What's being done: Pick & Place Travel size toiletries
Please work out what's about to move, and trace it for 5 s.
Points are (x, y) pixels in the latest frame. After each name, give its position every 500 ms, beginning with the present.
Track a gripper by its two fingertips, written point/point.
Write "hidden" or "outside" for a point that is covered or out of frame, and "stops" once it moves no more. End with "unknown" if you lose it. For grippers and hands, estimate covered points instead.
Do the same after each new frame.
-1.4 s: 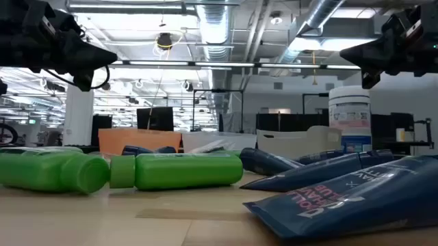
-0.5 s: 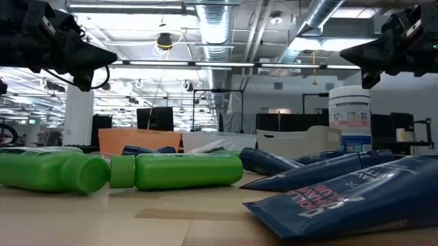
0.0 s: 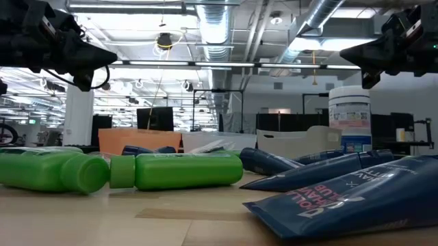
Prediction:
robot's left gripper: (117, 60)/(117, 60) (117, 60)/(117, 60) (117, 57)/(117, 57) (117, 31)/(116, 30) outside outside outside (170, 31)/(170, 31) (176, 56)/(178, 46) (191, 91)/(197, 80) (208, 108)/(214, 101)
robot's right gripper: (340, 55)/(340, 55) (340, 55)/(340, 55) (340, 55)/(340, 55) (339, 56)/(339, 56) (340, 50)/(340, 50) (341, 38)/(341, 38) (341, 38)/(341, 38) (341, 38)/(341, 38) (341, 38)/(341, 38) (340, 45)/(340, 45) (340, 46)/(340, 46)

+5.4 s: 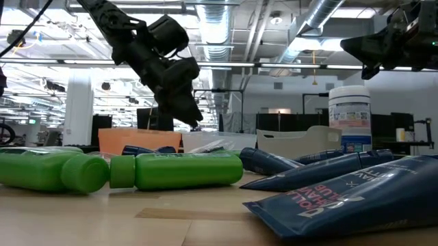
small dark item in clear plastic wrap: (207, 151) (207, 151) (207, 151) (208, 153) (209, 155) (213, 138) (217, 116) (187, 112) (153, 115) hidden hidden
robot's left gripper: (196, 126)/(200, 120) (187, 137)/(189, 133) (185, 141)/(187, 138) (186, 151)/(187, 149) (186, 161)/(186, 160) (185, 162)/(185, 162) (195, 123)/(195, 123) (168, 87)/(168, 87) (140, 107)/(140, 107) (133, 112)/(135, 113) (143, 104)/(151, 104)

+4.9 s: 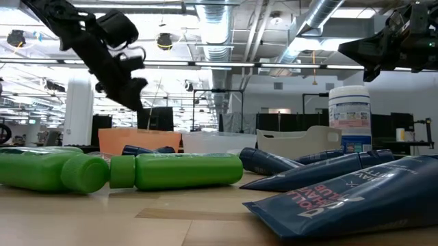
plastic-wrapped oval sponge: (109, 165) (109, 165) (109, 165) (109, 165) (109, 165) (109, 165) (109, 165) (109, 165) (109, 165) (107, 151) (122, 150)
robot's left gripper: (137, 109)/(145, 110) (150, 82)/(156, 73) (116, 77)/(117, 60) (103, 125)/(102, 118) (111, 143)/(112, 137) (109, 160)/(110, 155) (109, 164)/(110, 157) (106, 165)/(105, 157) (105, 167)/(104, 162) (101, 165)/(101, 165) (122, 134)/(122, 134)

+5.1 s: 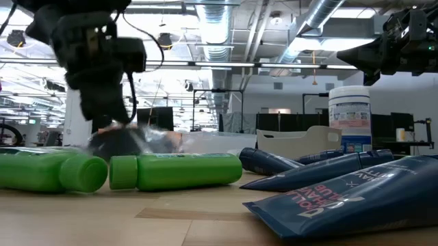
plastic-wrapped oval sponge: (127, 144) (156, 107) (166, 92) (151, 110) (146, 122) hidden hidden hidden hidden hidden hidden
robot's left gripper: (130, 121)/(130, 121) (161, 68)/(161, 68) (153, 77)/(153, 77) (140, 97)/(140, 97) (133, 109)/(134, 108) (132, 110)/(144, 104) (142, 95)/(154, 86) (144, 93)/(156, 84) (145, 93)/(157, 83) stops
robot's right gripper: (337, 56)/(337, 56) (336, 58)/(336, 58) (336, 58)/(336, 58) (336, 58)/(336, 58) (336, 56)/(336, 56) (336, 46)/(335, 53) (323, 74)/(325, 82) (322, 109)/(323, 115) (332, 151)/(336, 155) (334, 167)/(337, 169) (332, 162)/(332, 162)

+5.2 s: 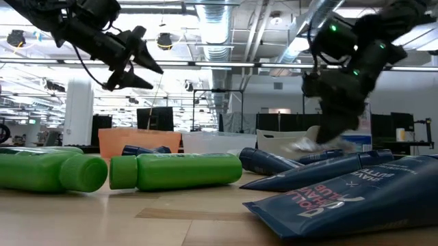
clear plastic toiletry packet: (318, 146) (268, 93) (249, 59) (248, 59) (248, 59) (249, 59) (246, 64) (220, 80) (193, 96) (165, 111) (155, 120)
robot's left gripper: (153, 87)/(163, 73) (168, 64)/(173, 44) (188, 61)/(191, 36) (220, 60)/(223, 36) (235, 68)/(239, 43) (237, 61)/(238, 53) (236, 59)/(237, 57) (198, 78)/(198, 77) (154, 100)/(154, 99) (145, 115)/(146, 115) (149, 111)/(151, 110)
robot's right gripper: (314, 146)/(314, 146) (267, 91)/(267, 91) (252, 59)/(252, 59) (251, 58)/(251, 58) (251, 58)/(251, 58) (251, 58)/(251, 58) (251, 48)/(254, 52) (266, 14)/(271, 25) (265, 26)/(268, 33) stops

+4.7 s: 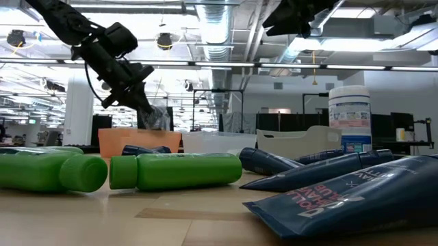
plastic-wrapped brown oval sponge: (237, 156) (237, 156) (237, 156) (237, 156) (237, 156) (237, 156) (238, 157) (239, 157) (241, 157) (232, 129) (211, 79)
robot's left gripper: (148, 112)/(150, 111) (150, 115)/(151, 114) (150, 126)/(152, 125) (149, 114)/(158, 109) (150, 96)/(159, 88) (147, 68)/(154, 58) (148, 67)/(155, 57) (148, 67)/(155, 57) (148, 67)/(155, 57) (149, 66)/(155, 55) (160, 47)/(158, 35)
robot's right gripper: (263, 27)/(266, 35) (263, 28)/(266, 35) (263, 27)/(266, 35) (261, 28)/(267, 39) (255, 70)/(262, 78) (252, 121)/(258, 121) (230, 135)/(240, 135) (235, 159)/(246, 155) (246, 161)/(249, 159) (229, 123)/(229, 123) (210, 49)/(210, 49)

